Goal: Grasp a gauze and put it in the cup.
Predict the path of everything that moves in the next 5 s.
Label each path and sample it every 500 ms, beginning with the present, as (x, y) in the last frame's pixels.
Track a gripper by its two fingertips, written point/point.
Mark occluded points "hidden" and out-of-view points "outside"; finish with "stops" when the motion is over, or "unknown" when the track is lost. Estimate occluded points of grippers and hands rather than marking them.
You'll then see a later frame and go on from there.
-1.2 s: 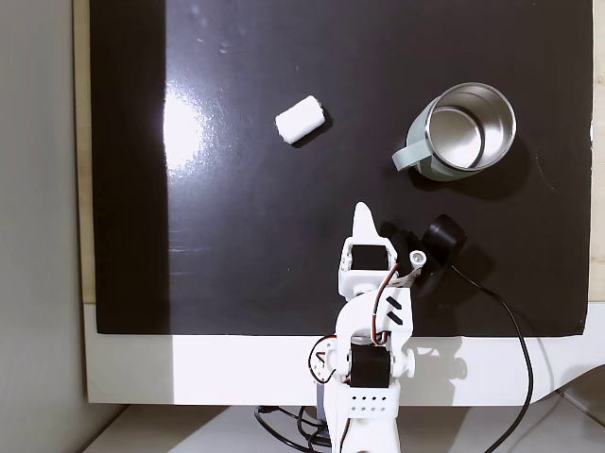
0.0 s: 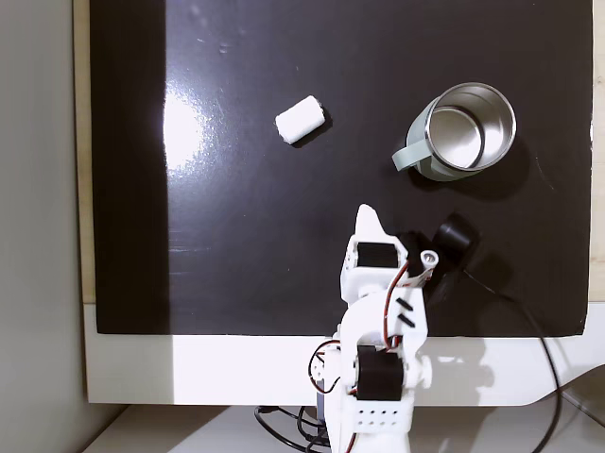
gripper: (366, 205)/(366, 205) (375, 170)/(375, 170) (357, 152)/(356, 121) (337, 134)/(321, 95) (317, 130)/(294, 91) (298, 142)/(275, 111) (294, 139)/(290, 133) (309, 108)/(305, 100) (419, 109)/(419, 98) (496, 138)/(500, 128) (456, 131)/(459, 122)

